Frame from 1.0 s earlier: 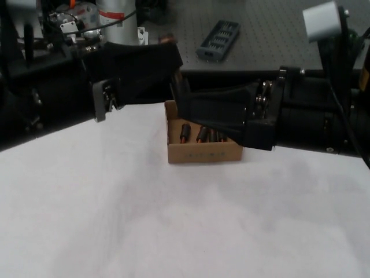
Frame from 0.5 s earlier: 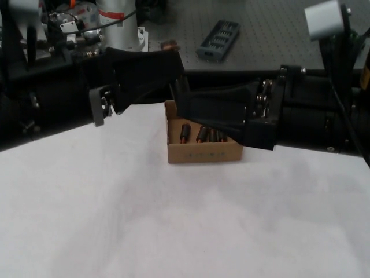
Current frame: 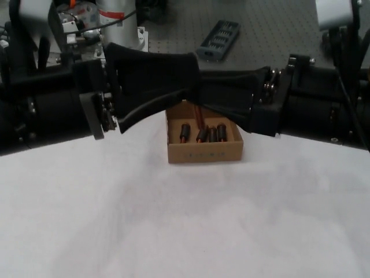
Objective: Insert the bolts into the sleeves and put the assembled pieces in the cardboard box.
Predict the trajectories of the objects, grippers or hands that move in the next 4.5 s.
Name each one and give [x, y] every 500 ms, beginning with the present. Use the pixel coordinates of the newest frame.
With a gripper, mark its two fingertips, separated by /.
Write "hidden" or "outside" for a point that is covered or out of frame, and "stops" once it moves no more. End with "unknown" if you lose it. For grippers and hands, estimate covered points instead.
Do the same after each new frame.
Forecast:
copper-coloured bolt: [194, 96] [211, 112] [213, 119] [216, 126] [219, 132] stops
black sleeve: [191, 86] [208, 101] [211, 111] [215, 122] [218, 130] stops
assembled bolt and sleeve: [222, 134] [222, 134] [223, 134] [224, 134] [226, 134] [230, 134] stops
left gripper: [197, 66]/[187, 89] [135, 47]/[127, 75] outside outside outside outside [1, 261]/[0, 257] [38, 268]/[23, 264] outside outside
right gripper: [192, 93]/[190, 86] [206, 112]/[206, 105] [209, 118]/[212, 113] [211, 123]/[218, 120] [209, 125]/[224, 124] [197, 107]/[222, 107] [251, 128]/[282, 128] outside outside outside

